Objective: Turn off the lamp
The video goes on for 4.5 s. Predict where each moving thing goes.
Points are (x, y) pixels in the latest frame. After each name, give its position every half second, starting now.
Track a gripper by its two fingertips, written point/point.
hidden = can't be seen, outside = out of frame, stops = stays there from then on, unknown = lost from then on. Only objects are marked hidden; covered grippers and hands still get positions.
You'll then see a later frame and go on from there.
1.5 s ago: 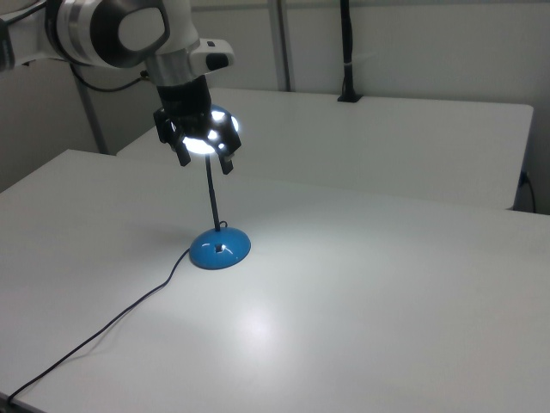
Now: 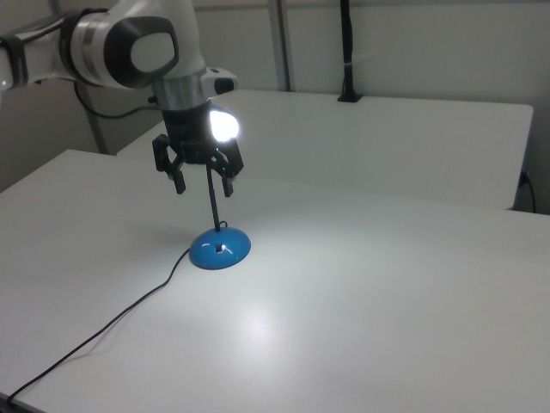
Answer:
gripper: (228, 194)/(185, 191) (227, 222)/(188, 219) (208, 233)/(205, 232) (212, 234)/(212, 233) (217, 243)/(217, 243) (218, 250)/(218, 250) (218, 252)/(218, 252) (212, 267)/(212, 267) (201, 256)/(186, 250) (215, 194)/(177, 185)

